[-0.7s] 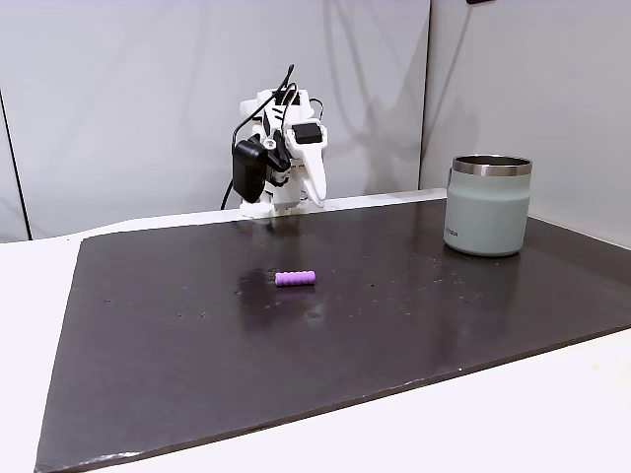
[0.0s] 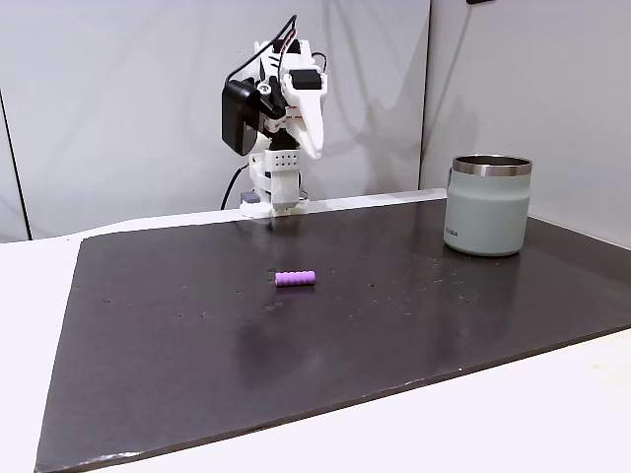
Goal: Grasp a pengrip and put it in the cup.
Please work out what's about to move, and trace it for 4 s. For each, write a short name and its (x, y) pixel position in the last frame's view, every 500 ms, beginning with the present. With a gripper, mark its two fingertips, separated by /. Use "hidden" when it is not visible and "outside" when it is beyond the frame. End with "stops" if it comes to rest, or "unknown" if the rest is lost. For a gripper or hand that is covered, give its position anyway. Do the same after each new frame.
purple pen grip: (295, 279) (295, 279) (295, 279) (295, 279) (325, 208) (362, 120) (458, 105) (492, 122) (499, 139)
white robot gripper: (319, 151)/(317, 159) (309, 206)/(306, 204) (298, 262)/(296, 249) (297, 283)/(296, 271) (327, 214)/(323, 206) (366, 122)/(357, 119) (467, 106)/(450, 107) (504, 115)/(484, 120) (514, 119)/(491, 130)

